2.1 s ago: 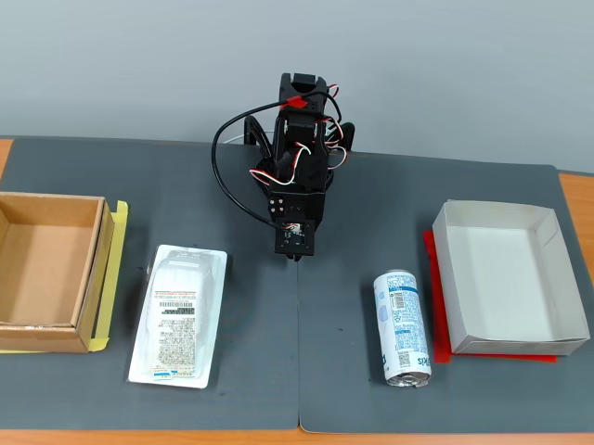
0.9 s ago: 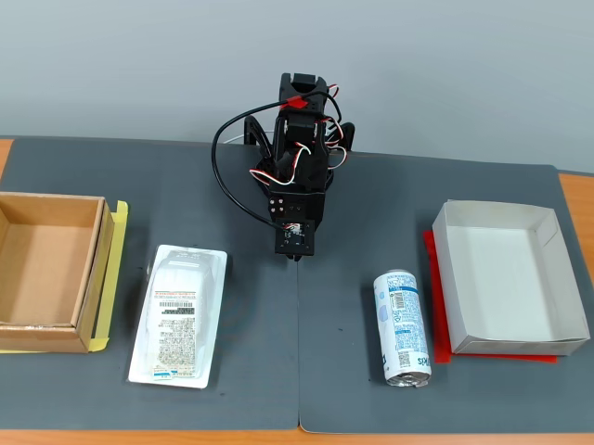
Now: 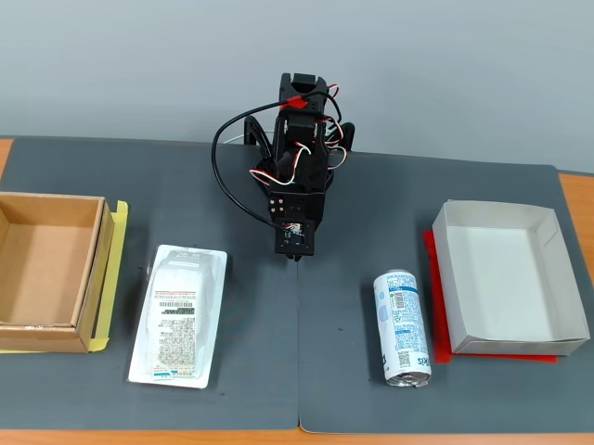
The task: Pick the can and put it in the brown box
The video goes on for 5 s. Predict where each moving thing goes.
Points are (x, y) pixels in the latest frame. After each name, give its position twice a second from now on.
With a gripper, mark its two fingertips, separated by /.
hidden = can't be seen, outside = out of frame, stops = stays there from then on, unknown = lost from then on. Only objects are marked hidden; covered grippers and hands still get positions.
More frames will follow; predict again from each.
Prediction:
gripper: (293, 261)/(293, 261) (293, 261)/(293, 261) (293, 261)/(293, 261) (293, 261)/(293, 261) (293, 261)/(293, 261) (295, 253)/(294, 253) (317, 249)/(317, 249) (333, 265)/(333, 265) (344, 268)/(344, 268) (381, 284)/(381, 284) (415, 300)/(415, 300)

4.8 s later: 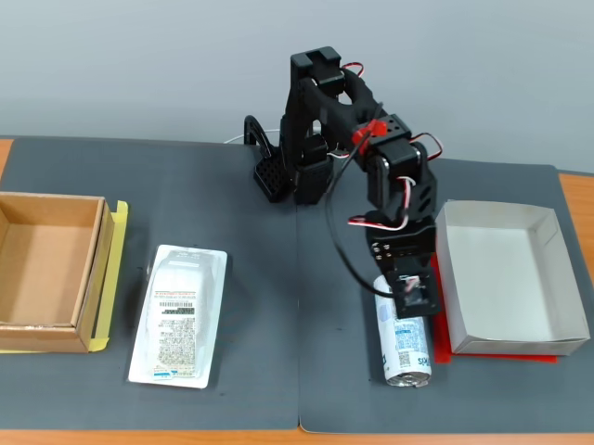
white and blue drink can: (402, 328) (402, 328) (402, 328) (402, 328) (402, 328) (402, 329) (402, 329) (402, 330) (401, 324) (395, 301) (297, 271)
gripper: (405, 294)/(404, 294) (421, 305)/(411, 305) (431, 307)/(372, 312) (428, 318)/(370, 322) (426, 332)/(369, 335) (421, 337)/(365, 340) (417, 338)/(373, 340) (417, 341)/(393, 341) (417, 334)/(394, 335) (420, 313)/(396, 314) (320, 288)/(293, 289)

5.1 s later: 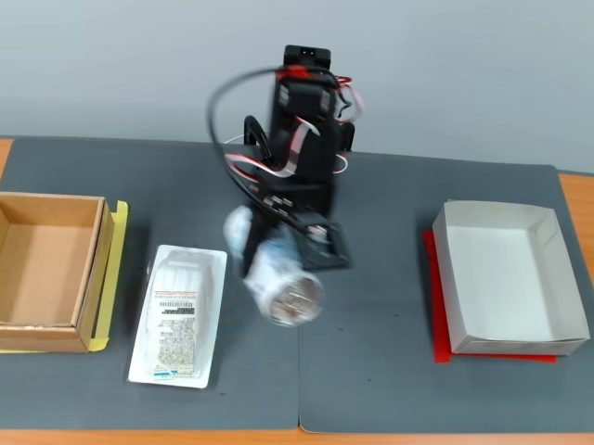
white and blue drink can: (273, 265) (152, 209) (71, 191) (43, 218) (19, 232) (15, 240) (11, 269) (40, 275) (59, 273) (51, 272) (25, 271)
gripper: (295, 279)/(268, 280) (168, 228)/(141, 224) (83, 209)/(55, 201) (57, 235)/(29, 228) (28, 246)/(1, 238) (30, 249)/(3, 241) (30, 248)/outside (39, 239)/(32, 235) (43, 192)/(43, 192) (174, 169)/(174, 169) (281, 170)/(281, 170)

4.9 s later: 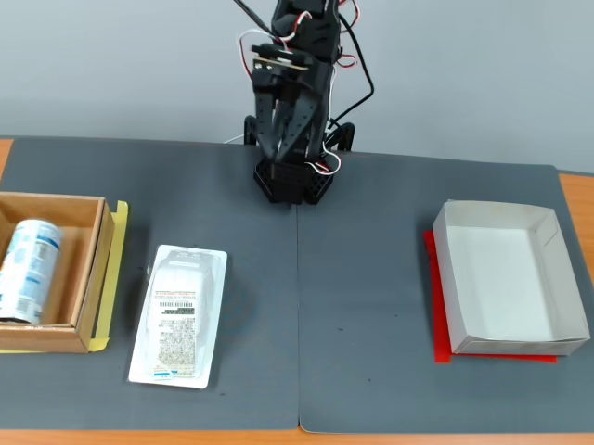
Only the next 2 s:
gripper: (274, 164)/(274, 164) (299, 203)/(298, 203) (293, 273)/(292, 273) (304, 281)/(304, 280) (301, 261)/(301, 261)

